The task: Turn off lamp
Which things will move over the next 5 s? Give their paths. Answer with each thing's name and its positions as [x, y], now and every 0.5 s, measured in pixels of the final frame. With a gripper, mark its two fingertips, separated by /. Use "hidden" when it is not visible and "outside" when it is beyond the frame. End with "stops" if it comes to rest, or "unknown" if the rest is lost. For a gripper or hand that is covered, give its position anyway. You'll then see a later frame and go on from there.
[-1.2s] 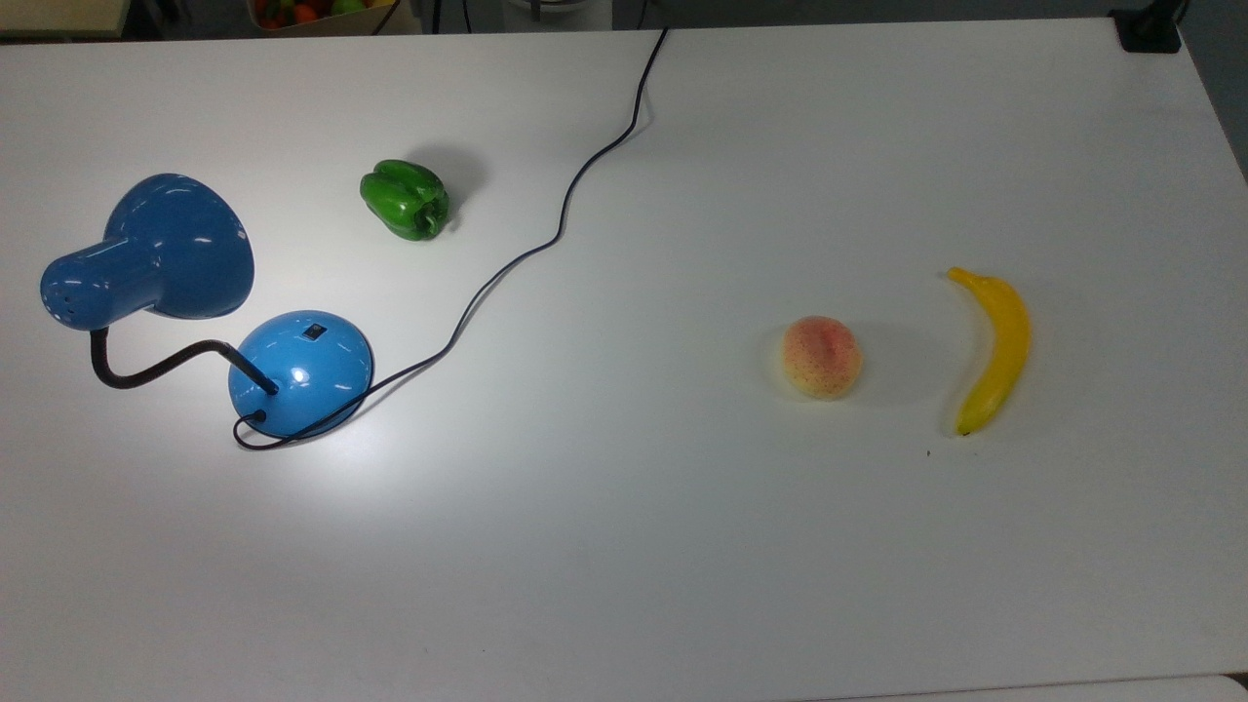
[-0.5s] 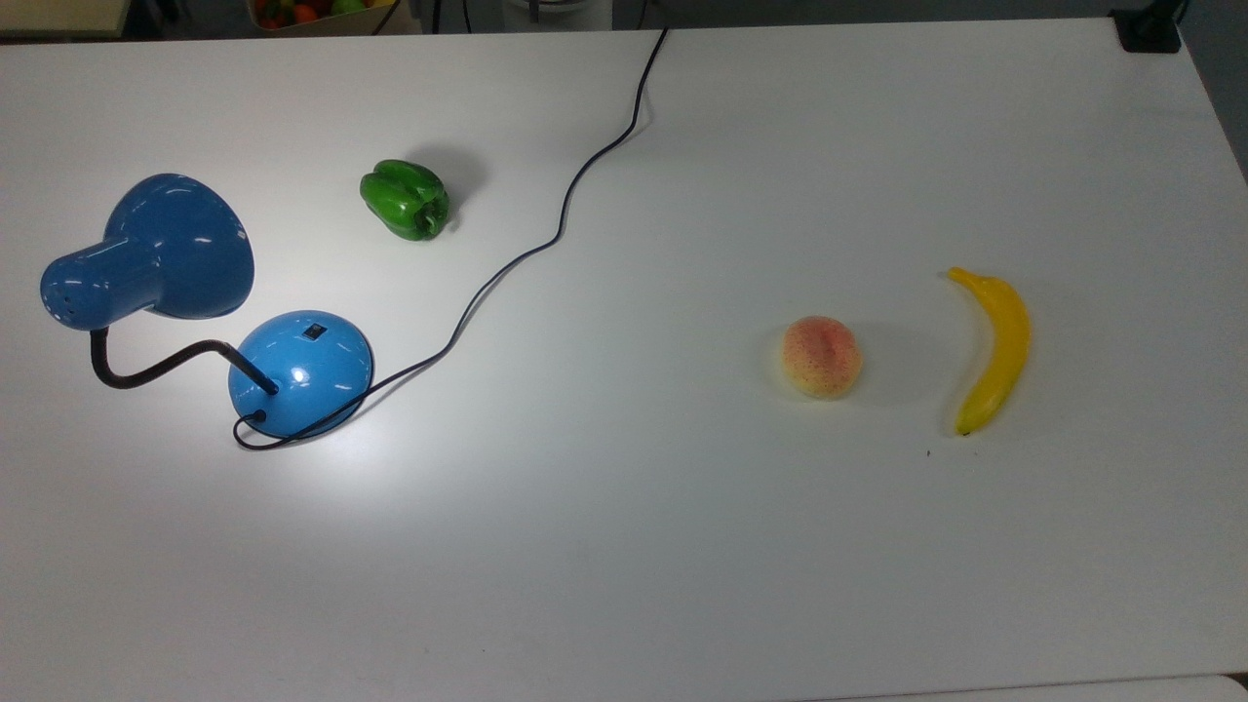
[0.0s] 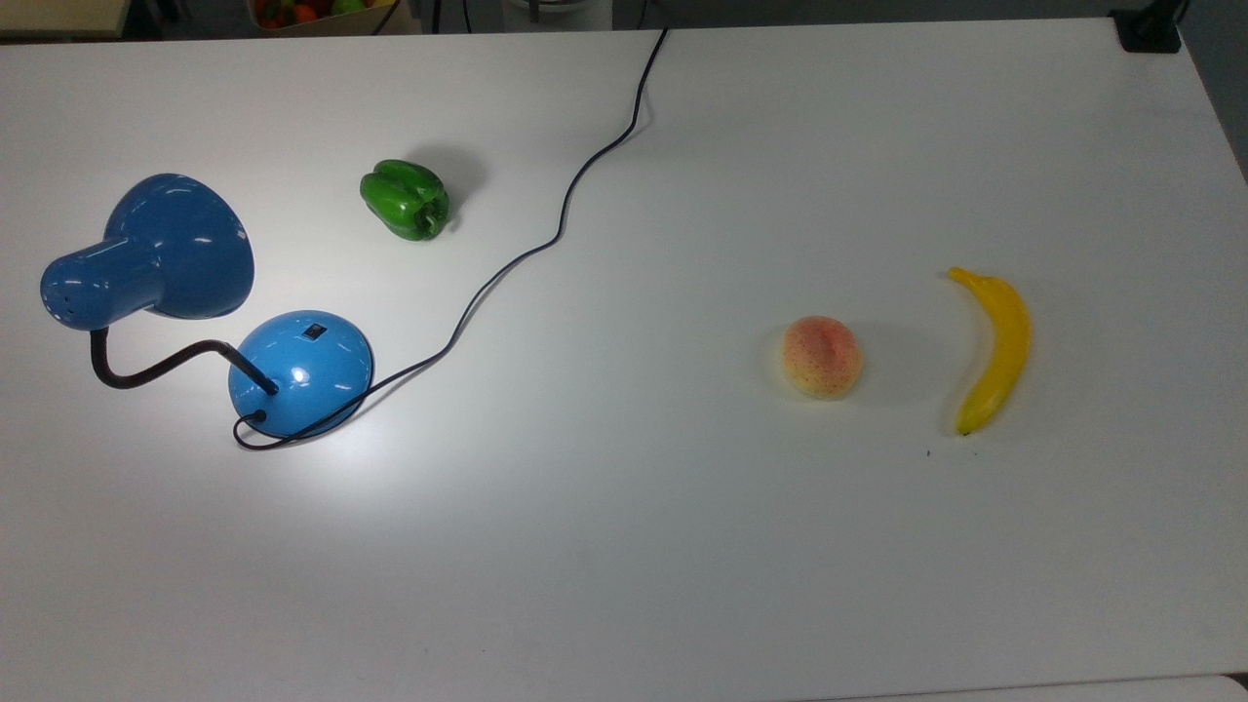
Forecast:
gripper: [421, 8]/[529, 11] [428, 12]/[523, 14] [464, 21]/[489, 22] [476, 22]/[477, 22] [467, 24]/[468, 24] [426, 62]/[427, 62] [407, 117]/[408, 117] [391, 178]/[392, 178] [386, 225]/[387, 225] [361, 265]/[362, 265] [339, 295]/[340, 296]

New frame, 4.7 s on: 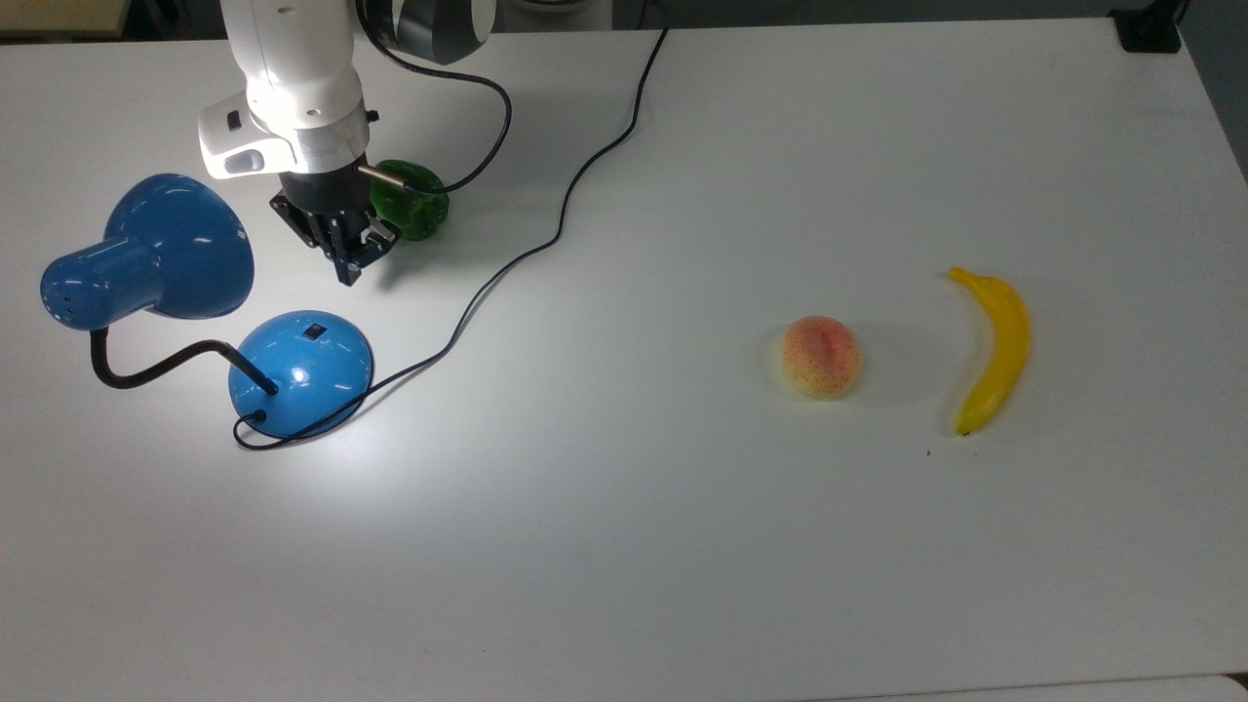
gripper: [352, 281]/[352, 281] [327, 310]/[327, 310] [315, 323]/[315, 323] [318, 326]/[319, 327] [319, 327]/[319, 327] [320, 327]/[321, 327] [322, 325]/[322, 326] [344, 281]/[344, 281] [434, 219]/[435, 219] [493, 117]/[493, 117] [470, 25]/[511, 24]

